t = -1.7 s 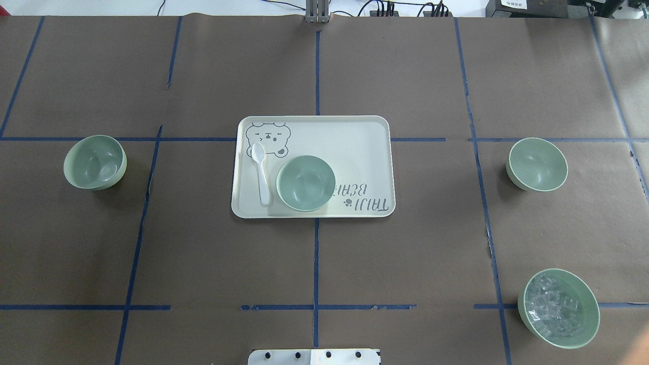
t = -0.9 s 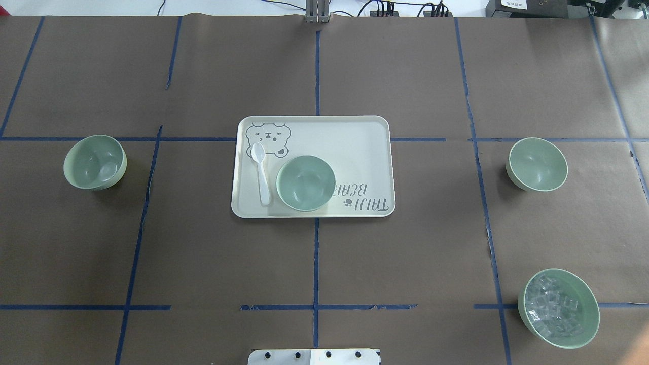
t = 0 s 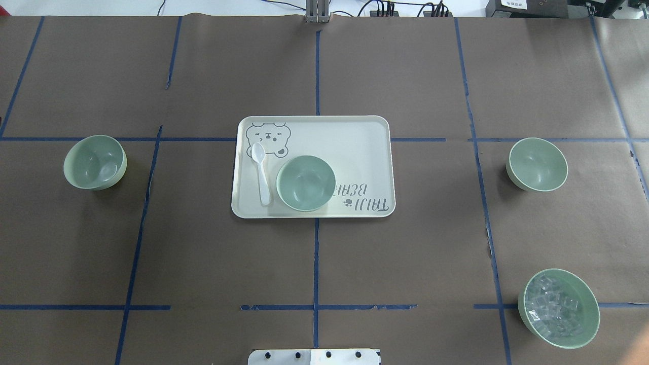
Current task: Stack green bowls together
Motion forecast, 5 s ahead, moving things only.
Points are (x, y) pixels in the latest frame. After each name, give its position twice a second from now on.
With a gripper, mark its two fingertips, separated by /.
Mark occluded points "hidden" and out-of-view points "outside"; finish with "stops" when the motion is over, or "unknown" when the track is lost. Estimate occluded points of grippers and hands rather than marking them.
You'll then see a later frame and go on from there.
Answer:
green bowl: (95, 162) (95, 162) (95, 162) (95, 163) (95, 168) (114, 130) (132, 92) (167, 69) (215, 87) (260, 114) (278, 137)
green bowl: (536, 164) (536, 164) (536, 164) (536, 164) (536, 164) (536, 164) (536, 164) (536, 164) (533, 165) (527, 159) (523, 143)
robot's left gripper: outside (21, 151)/(58, 147) (43, 165)/(79, 162) (60, 173)/(86, 171) (74, 175)/(77, 175) (71, 145)/(73, 144) (107, 103)/(109, 102) (145, 89)/(146, 88) (202, 113)/(203, 112) (240, 131)/(242, 129) (267, 160)/(268, 159)
robot's right gripper: outside outside outside outside (636, 124)/outside (591, 132)/(627, 137) (553, 152)/(587, 156) (543, 164)/(575, 167) (549, 169)/(554, 169) (544, 162)/(546, 162) (539, 140)/(540, 140)

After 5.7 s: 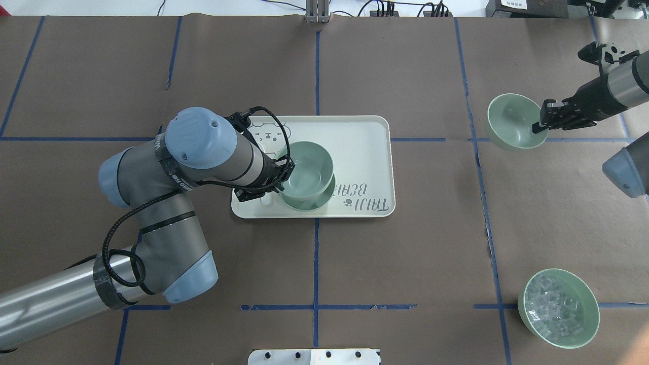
green bowl: (516, 122) (514, 120) (490, 111) (449, 113) (393, 132) (337, 150) (310, 164) (307, 175) stops
robot's left gripper: (279, 186)/(281, 185) (278, 190)/(286, 184) (252, 182)/(286, 161) (208, 138)/(247, 122) (156, 104)/(198, 93) (112, 85)/(157, 81) (69, 74)/(115, 75) (49, 76)/(94, 78) (25, 70)/(71, 74) outside/(21, 77) outside
robot's right gripper: (533, 129)/(535, 130) (532, 128)/(534, 129) (517, 118)/(519, 118) (467, 120)/(468, 121) (400, 138)/(401, 139) (351, 157)/(353, 157) (335, 171)/(337, 171) (327, 171)/(335, 172) (332, 159)/(366, 164) (407, 140)/(450, 139) (529, 121)/(569, 113)

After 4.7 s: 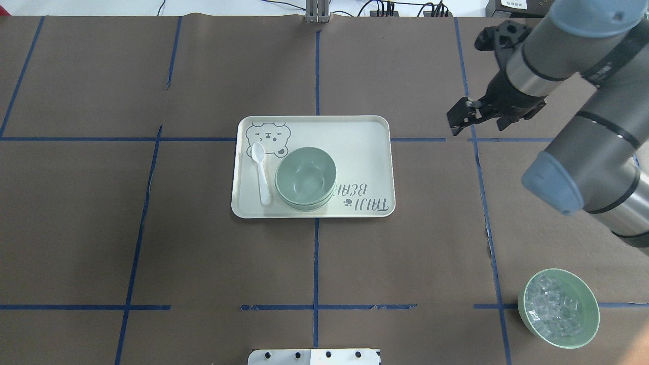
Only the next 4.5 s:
robot's right gripper: (454, 132)/(496, 127) (585, 117)/(623, 107) outside outside stops

